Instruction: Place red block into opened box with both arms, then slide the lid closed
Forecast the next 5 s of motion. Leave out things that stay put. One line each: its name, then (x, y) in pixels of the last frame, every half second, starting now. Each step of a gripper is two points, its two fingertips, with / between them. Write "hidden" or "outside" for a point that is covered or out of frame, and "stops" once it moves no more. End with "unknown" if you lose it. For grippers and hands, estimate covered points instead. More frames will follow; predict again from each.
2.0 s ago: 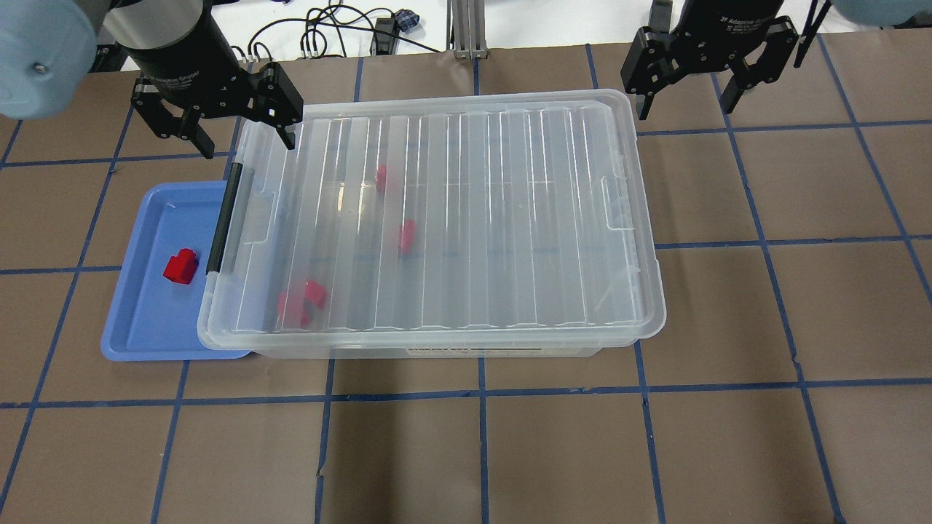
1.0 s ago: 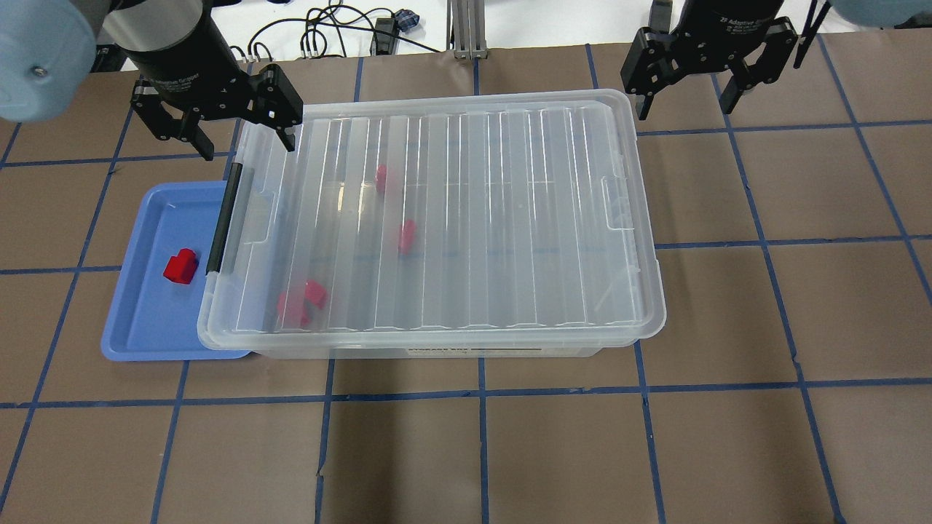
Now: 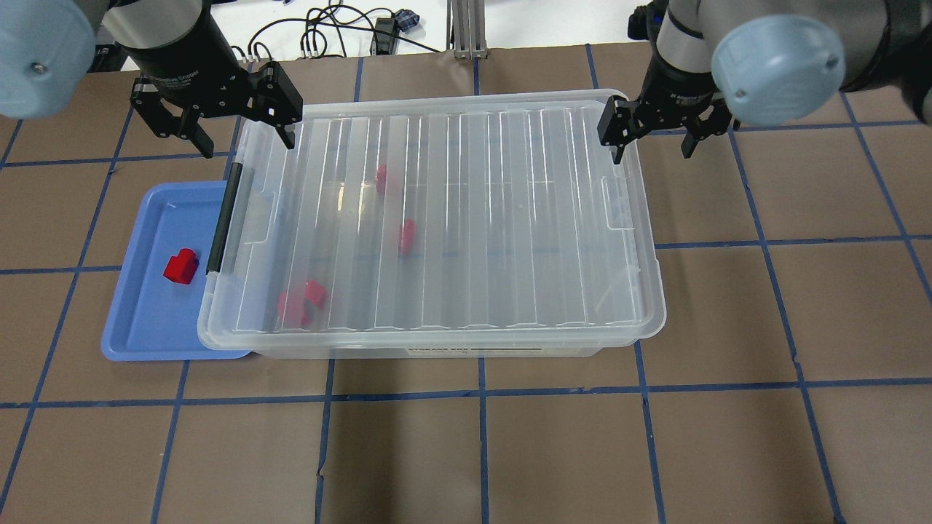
clear plastic lid: (435, 218) (445, 217) (463, 215) (501, 212) (527, 211) (549, 211) (567, 210) (575, 210) stops
robot's left gripper: (213, 150)/(288, 142) (212, 150)/(287, 142) (200, 152)/(275, 145) (164, 155)/(236, 146) (121, 171)/(189, 163) (98, 183)/(159, 179) (97, 219)/(151, 220) (121, 240)/(171, 245) (131, 250)/(180, 254) (141, 258)/(188, 261) (151, 264)/(197, 267)
robot's right gripper: (615, 172)/(677, 167) (628, 186)/(689, 178) (657, 185)/(720, 176) (691, 177)/(754, 169) (717, 174)/(782, 169) (736, 174)/(801, 169) (754, 174)/(820, 169) (764, 176)/(830, 171) (770, 175)/(837, 170) (774, 154)/(845, 148) (696, 113)/(773, 103)

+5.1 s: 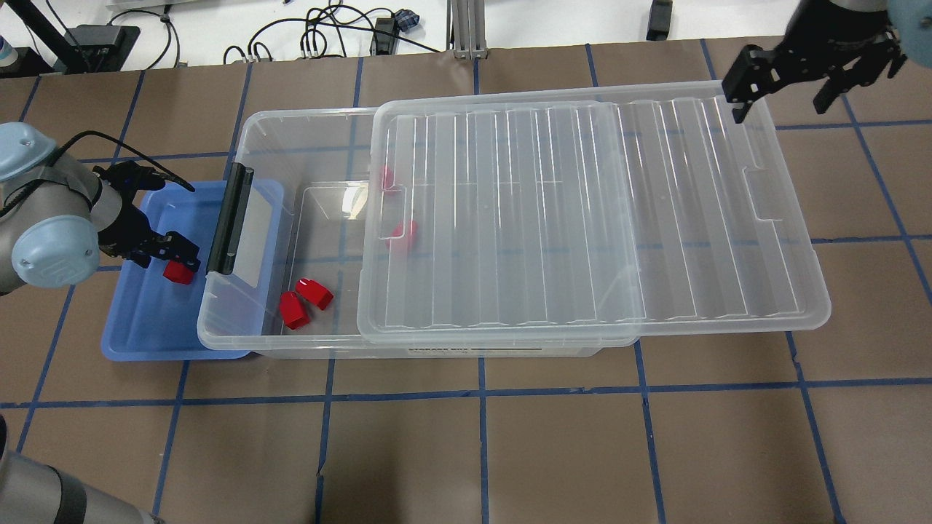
red block: (181, 266) (178, 265) (169, 258) (150, 178) (251, 180) (289, 217) (301, 234) (315, 238) (317, 243) (322, 251) (327, 259)
robot's left gripper: (152, 264)/(197, 267) (166, 270)/(184, 271) (132, 233)/(151, 234) (135, 179)/(158, 179) (241, 183)/(264, 181) (279, 220)/(300, 219) (291, 238)/(312, 236) (306, 240)/(326, 239) (310, 248)/(330, 247) (299, 241)/(336, 240) (275, 204)/(331, 203)
robot's right gripper: (681, 114)/(759, 105) (639, 125)/(721, 124) (637, 117)/(718, 116) (641, 111)/(722, 110) (644, 111)/(725, 110) (645, 111)/(726, 110) (646, 111)/(727, 110) (646, 111)/(727, 111) (647, 111)/(727, 110) (657, 109)/(738, 109) (726, 98)/(807, 97)

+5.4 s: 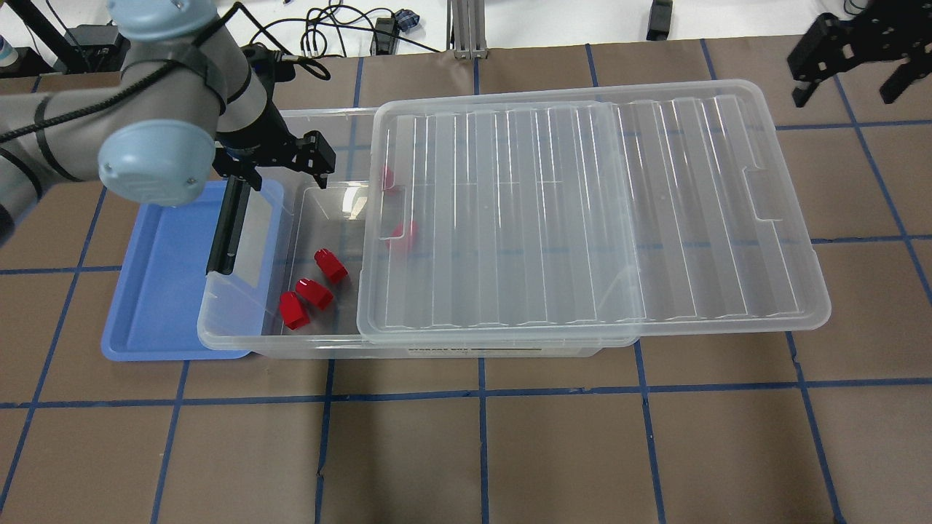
clear plastic lid: (581, 211) (581, 211) (581, 211) (580, 211) (555, 212) (488, 215) (447, 218) stops
robot's left gripper: (254, 179)/(315, 176) (221, 157)/(291, 154) (196, 151)/(273, 149) (197, 161)/(274, 159) stops
robot's right gripper: (821, 105)/(903, 102) (850, 156)/(927, 154) (817, 198)/(886, 196) (799, 207)/(865, 206) (757, 199)/(821, 194) (696, 195)/(759, 189) (656, 193)/(718, 184) (664, 160)/(730, 148) (629, 128)/(704, 119) (617, 129)/(693, 121) (618, 128)/(694, 120)

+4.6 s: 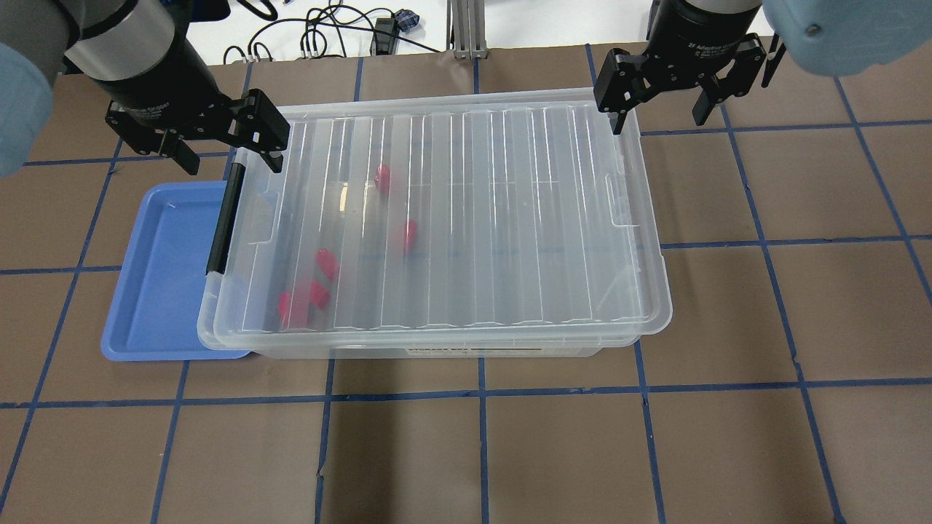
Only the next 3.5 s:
robot's left gripper: (199, 167)/(276, 165) (197, 164)/(274, 162) (196, 163)/(274, 161) (195, 162)/(273, 160) (195, 161)/(273, 159) (194, 148)/(270, 145) stops

